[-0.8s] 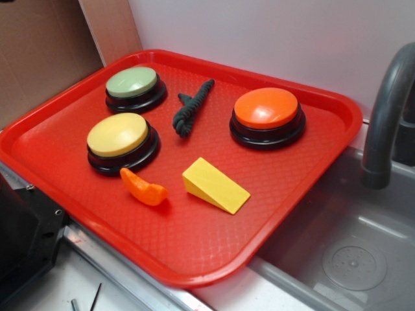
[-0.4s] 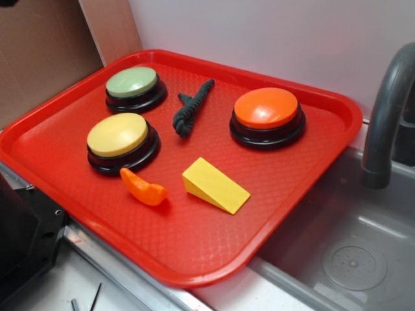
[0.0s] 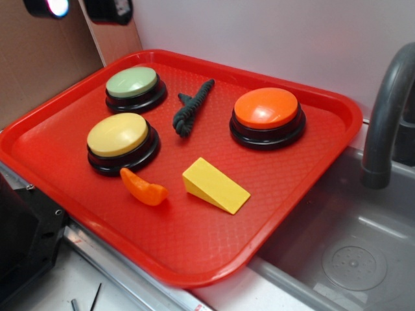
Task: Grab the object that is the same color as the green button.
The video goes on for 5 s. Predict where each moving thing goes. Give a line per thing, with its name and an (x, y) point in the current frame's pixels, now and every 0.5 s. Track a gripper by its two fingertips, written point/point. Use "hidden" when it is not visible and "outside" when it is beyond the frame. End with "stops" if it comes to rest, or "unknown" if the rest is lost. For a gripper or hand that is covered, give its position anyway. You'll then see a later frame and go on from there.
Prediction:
dark green knotted rope: (192, 109) (192, 109) (192, 109) (192, 109) (192, 109) (192, 109) (192, 109) (184, 100) (171, 86) (158, 72) (133, 48)
robot's right gripper: (65, 21)/(116, 24) (128, 79)/(169, 85) (151, 94)/(189, 103) (146, 87)/(183, 94) (159, 95)/(195, 103) (171, 109)/(205, 120) (174, 121)/(207, 133) (180, 125)/(205, 135) (185, 127)/(199, 131) (175, 99)/(189, 102) (128, 17)/(143, 19)

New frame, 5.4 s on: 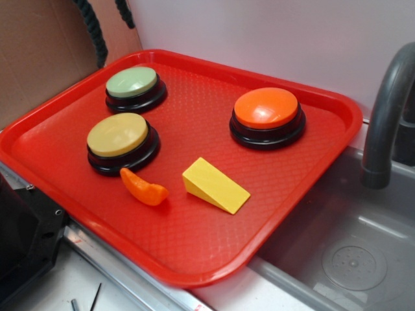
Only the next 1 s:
dark green knotted rope: (99, 17) (29, 20) (8, 51)

